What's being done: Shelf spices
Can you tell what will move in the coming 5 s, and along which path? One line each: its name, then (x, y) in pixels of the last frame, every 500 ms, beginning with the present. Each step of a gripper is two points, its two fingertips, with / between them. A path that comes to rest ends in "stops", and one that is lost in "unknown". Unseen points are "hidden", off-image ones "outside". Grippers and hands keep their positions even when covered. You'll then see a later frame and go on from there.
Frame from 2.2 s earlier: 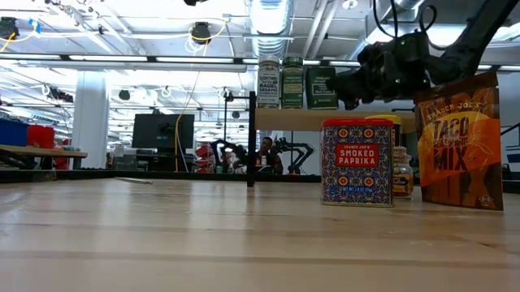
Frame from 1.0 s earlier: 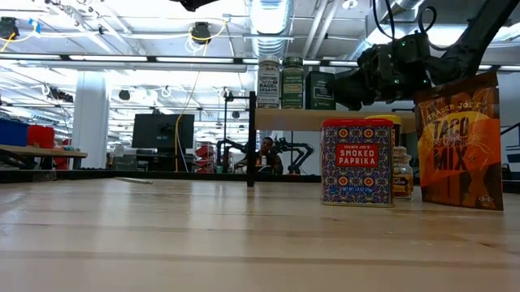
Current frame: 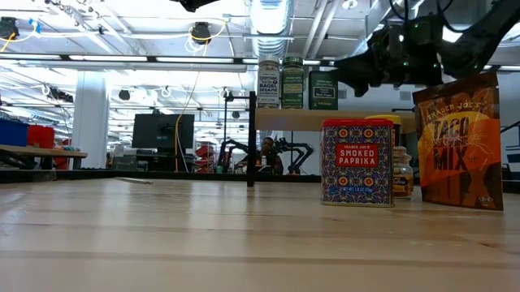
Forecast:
robot's left gripper: outside outside (236, 2)/outside (232, 1)/outside (226, 8)/(226, 2) (225, 16)/(223, 9) (225, 10)/outside (222, 15)/(215, 2) (224, 11)/outside (223, 14)/outside (222, 16)/(215, 2)
robot's right gripper: (334, 65)/(329, 73) (344, 58)/(339, 68) (359, 22)/(360, 32) outside (335, 20)/(339, 29) (324, 58)/(329, 64) (329, 64)/(332, 67) (332, 68)/(335, 70) (327, 66)/(330, 68) (327, 93)/(329, 95) (327, 89)/(330, 91)

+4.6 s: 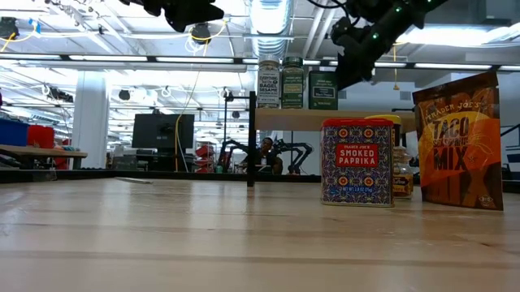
robot's left gripper: (222, 15)/(215, 1) (222, 16)/(215, 2) (221, 19)/(214, 5) (221, 18)/(213, 3) (220, 20)/(211, 5) (217, 29)/(209, 15) (217, 29)/(209, 15) (217, 29)/(208, 15) (216, 30)/(206, 15) (212, 18)/outside (209, 9)/outside
robot's right gripper: (326, 90)/(328, 92) (327, 89)/(330, 91) (325, 56)/(327, 58) (326, 61)/(326, 61) (329, 68)/(329, 68) (330, 70)/(330, 70) (330, 70)/(331, 70) (330, 63)/(330, 63) (378, 71)/(378, 71) (390, 64)/(384, 72) (390, 110)/(379, 112)

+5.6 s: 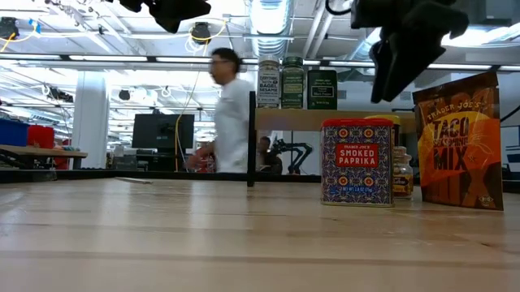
yellow-lidded spice jar: (383, 155) (383, 155) (382, 155) (382, 155) (381, 154) (376, 130) (366, 89) (359, 58) (359, 67) (362, 78) (365, 83)
robot's left gripper: (209, 9)/outside (209, 10)/outside (207, 10)/outside (207, 10)/outside (207, 10)/outside (207, 10)/outside (206, 7)/outside (203, 1)/outside (203, 2)/outside outside outside
robot's right gripper: (385, 101)/(374, 103) (380, 110)/(372, 113) (386, 133)/(375, 132) (390, 143)/(379, 141) (388, 141)/(381, 140) (386, 100)/(384, 104) (364, 25)/(371, 35) (359, 45)/(369, 52) (356, 55)/(367, 61) (355, 66)/(367, 70) (362, 77)/(375, 80)

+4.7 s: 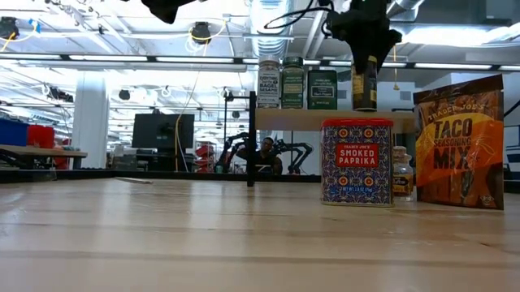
robot's right gripper: (362, 76)/(374, 79) (361, 77)/(376, 80) (357, 71)/(372, 75) (342, 22)/(356, 35) (388, 15)/(389, 16) (405, 68)/(405, 68) (379, 72)/(379, 72) (363, 71)/(363, 71) (370, 39)/(370, 39) (383, 66)/(383, 66) (368, 68)/(368, 68)

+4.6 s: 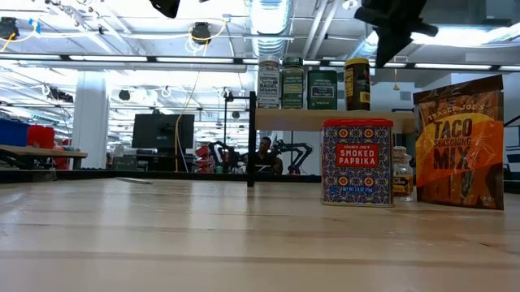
yellow-lidded spice jar: (357, 84) (354, 84) (351, 84) (351, 84) stops
robot's right gripper: (376, 68)/(377, 68) (368, 67)/(368, 67) (365, 61)/(366, 61) (350, 50)/(350, 50) (343, 48)/(343, 49) (353, 61)/(353, 61) (355, 66)/(356, 66) (348, 54)/(348, 54) (340, 57)/(340, 57) (335, 47)/(335, 47) (349, 59)/(350, 59)

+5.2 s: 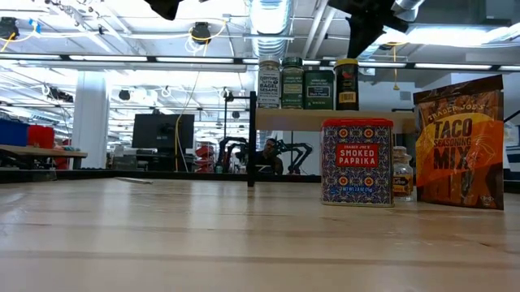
robot's right gripper: (350, 60)/(350, 60) (349, 55)/(349, 55) (347, 53)/(347, 53) (341, 51)/(341, 51) (345, 53)/(345, 53) (350, 54)/(350, 54) (344, 56)/(345, 56) (337, 65)/(337, 65) (333, 48)/(333, 48) (350, 64)/(350, 64) (354, 62)/(354, 62)

